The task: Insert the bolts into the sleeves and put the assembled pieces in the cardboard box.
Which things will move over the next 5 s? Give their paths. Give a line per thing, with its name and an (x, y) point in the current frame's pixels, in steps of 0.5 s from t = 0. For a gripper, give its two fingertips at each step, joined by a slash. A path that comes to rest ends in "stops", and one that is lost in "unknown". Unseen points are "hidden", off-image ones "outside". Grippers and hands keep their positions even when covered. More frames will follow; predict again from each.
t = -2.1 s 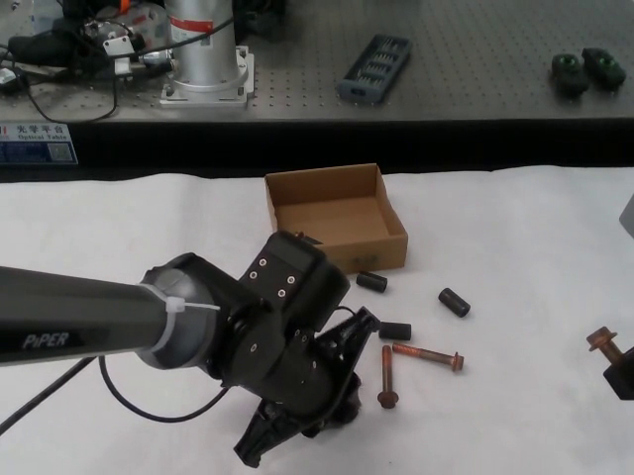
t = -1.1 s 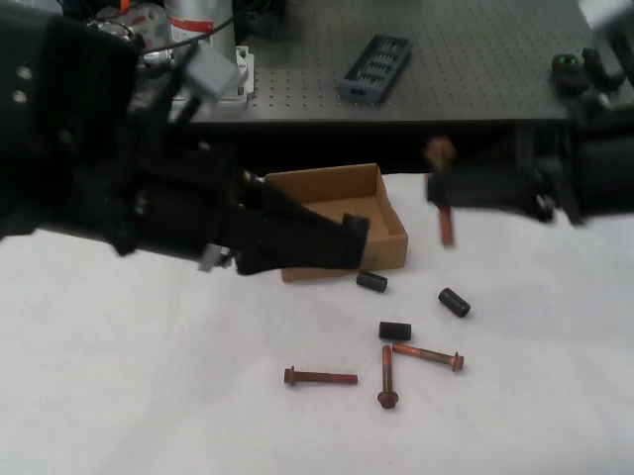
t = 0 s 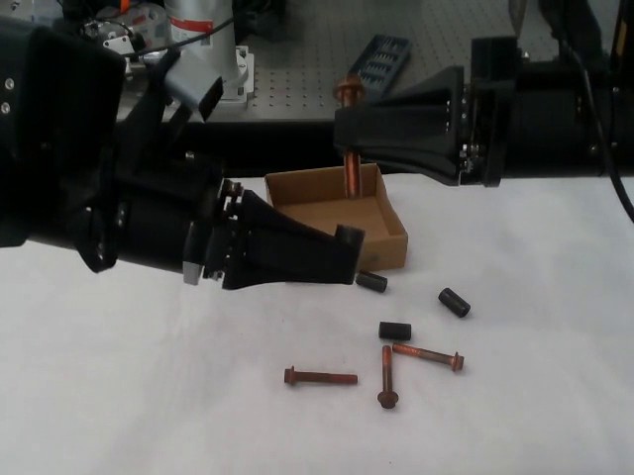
rusty flange bolt: (351, 137) (354, 135) (357, 132) (358, 132) (358, 132) (367, 142) (371, 155) (355, 178) (338, 187) (335, 184) (324, 170)
black cylindrical sleeve: (346, 248) (348, 236) (350, 224) (352, 213) (355, 202) (357, 197) (360, 196) (353, 179) (341, 166) (337, 168) (326, 160)
left gripper: (354, 253)/(353, 266) (355, 241)/(354, 253) (357, 229)/(356, 240) (359, 217)/(358, 228) (362, 206)/(361, 216) (364, 201)/(363, 211) (366, 200)/(365, 211) (358, 187)/(357, 196) (347, 174)/(346, 183) (344, 172)/(345, 181) (328, 160)/(332, 169)
right gripper: (341, 123)/(340, 132) (344, 119)/(343, 128) (347, 116)/(346, 125) (348, 115)/(347, 124) (347, 116)/(346, 124) (357, 129)/(356, 138) (364, 145)/(363, 154) (362, 168)/(361, 177) (394, 197)/(393, 207) (483, 251)/(482, 262) (568, 309)/(566, 319)

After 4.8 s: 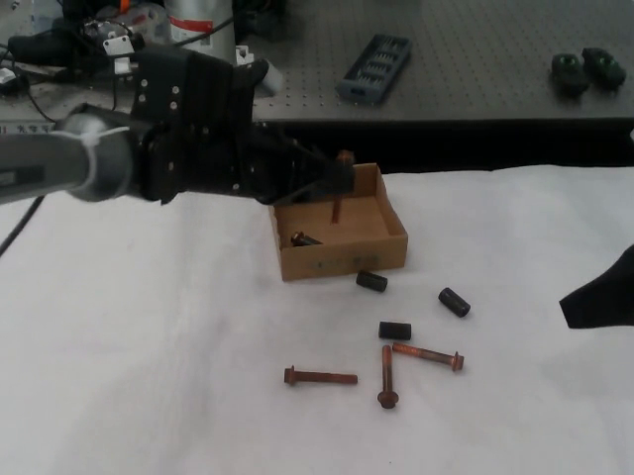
rusty flange bolt: (341, 186) (314, 176) (319, 206) (335, 221) stops
black cylindrical sleeve: (343, 174) (315, 165) (321, 197) (337, 217) (342, 217) stops
left gripper: (347, 172)/(350, 182) (317, 166)/(321, 175) (320, 186)/(313, 197) (323, 171)/(308, 196) (277, 173)/(268, 217) (185, 302)/(160, 340) (135, 374)/(95, 412) (130, 371)/(88, 414) (135, 356)/(94, 400) (138, 346)/(97, 390) (135, 343)/(98, 387)
right gripper: (568, 306)/(566, 316) (567, 305)/(565, 314) (564, 296)/(562, 305) (568, 308)/(566, 317) (594, 334)/(592, 344) (613, 354)/(611, 364) (610, 339)/(608, 349) (557, 308)/(562, 328) (470, 273)/(484, 295) (431, 269)/(448, 286) (428, 282)/(445, 298)

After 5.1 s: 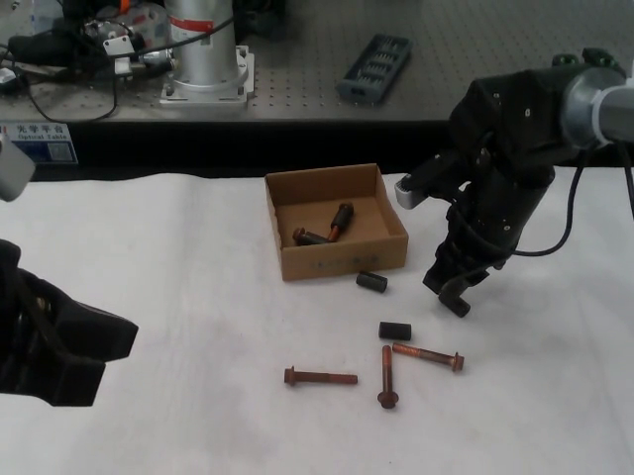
black cylindrical sleeve: (455, 302) (454, 303) (450, 295) (451, 280) (498, 288) (556, 323) (618, 364) (631, 376) stops
left gripper: (133, 341)/(99, 385) (133, 336)/(100, 381) (133, 333)/(101, 379) (134, 333)/(105, 371) (140, 332)/(125, 330) (213, 339)/(188, 339) (301, 349)/(263, 362) (322, 349)/(305, 379) (327, 346)/(339, 395) (321, 351)/(330, 392) (320, 359)/(325, 396)
right gripper: (429, 283)/(445, 299) (430, 299)/(451, 309) (429, 299)/(451, 308) (436, 279)/(454, 294) (487, 285)/(499, 304) (547, 319)/(556, 341) (610, 360)/(616, 386) (623, 372)/(629, 398) (623, 377)/(630, 403) stops

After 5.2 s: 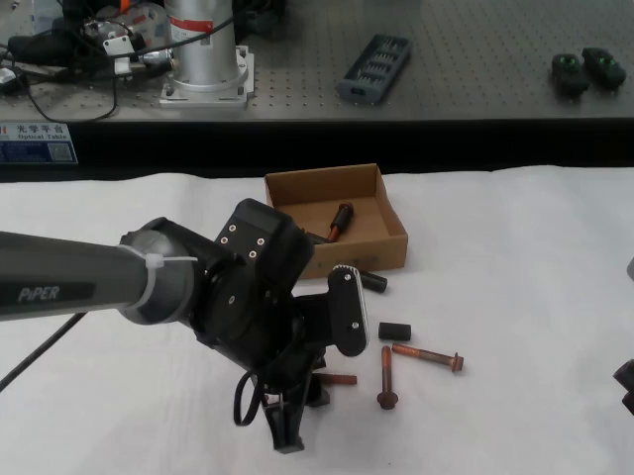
black cylindrical sleeve: (630, 381) (630, 381) (632, 374) (631, 362) (631, 362) (631, 362) hidden hidden hidden hidden hidden
rusty flange bolt: (320, 377) (310, 393) (308, 399) (290, 427) (285, 432) stops
left gripper: (320, 363)/(323, 399) (306, 385)/(305, 400) (303, 390)/(296, 402) (294, 415)/(280, 418) (290, 419)/(276, 422) (330, 407)/(251, 433) (357, 351)/(327, 425) (340, 353)/(288, 403) (323, 414)/(211, 419) (331, 418)/(237, 424) (331, 424)/(244, 429)
right gripper: (621, 377)/(628, 404) (621, 377)/(628, 404) (626, 370)/(632, 395) (622, 359)/(629, 386) (622, 359)/(629, 386) (622, 359)/(629, 386) outside outside outside outside outside

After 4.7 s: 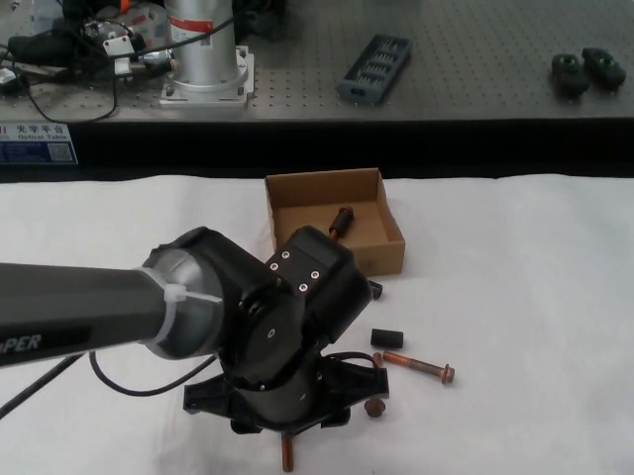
black cylindrical sleeve: hidden hidden hidden hidden hidden hidden (427, 320) (368, 286) (323, 260) (321, 256) (322, 251)
rusty flange bolt: (286, 432) (286, 432) (287, 432) (294, 431) (314, 416) (330, 371) (314, 278) (314, 210) (319, 179) (318, 167) (316, 162)
left gripper: (335, 420)/(247, 427) (329, 426)/(242, 431) (317, 430)/(248, 434) (309, 428)/(272, 431) (323, 411)/(300, 413) (339, 360)/(324, 363) (324, 262)/(320, 271) (325, 191)/(326, 200) (329, 156)/(331, 165) (328, 144)/(330, 153) (327, 140)/(329, 149)
right gripper: outside outside outside outside outside outside (423, 332)/(423, 346) (360, 298)/(359, 312) (314, 273)/(313, 286) (312, 269)/(311, 282) (314, 262)/(313, 275)

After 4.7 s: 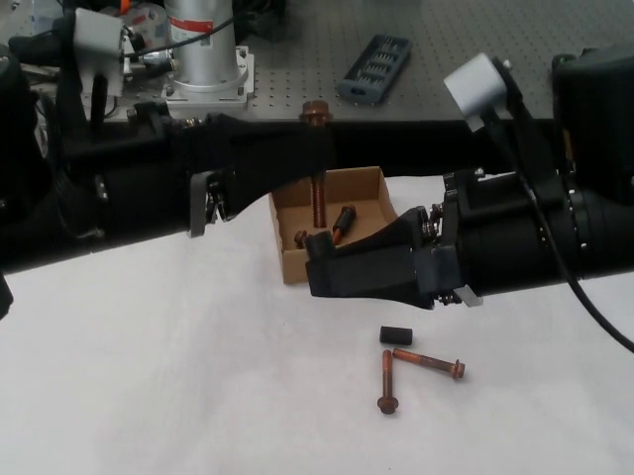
black cylindrical sleeve: (322, 255) (323, 247) (324, 240) (323, 230) (337, 220) (346, 231) (352, 256) (358, 278) (358, 280) (358, 282) (357, 269)
rusty flange bolt: (317, 164) (315, 161) (314, 158) (316, 160) (317, 158) (321, 172) (323, 197) (324, 220) (324, 222) (325, 224) (329, 214)
left gripper: (328, 142)/(330, 151) (326, 139)/(328, 147) (324, 135)/(326, 143) (326, 137)/(328, 145) (325, 138)/(327, 146) (326, 152)/(328, 160) (328, 180)/(330, 188) (330, 205)/(332, 213) (330, 208)/(332, 215) (331, 210)/(333, 218) (335, 202)/(337, 211)
right gripper: (313, 267)/(312, 280) (314, 259)/(313, 272) (315, 252)/(314, 264) (315, 241)/(313, 252) (328, 230)/(326, 241) (336, 242)/(334, 255) (345, 268)/(343, 281) (352, 290)/(351, 304) (352, 293)/(350, 307) (352, 296)/(350, 310) (350, 284)/(348, 298)

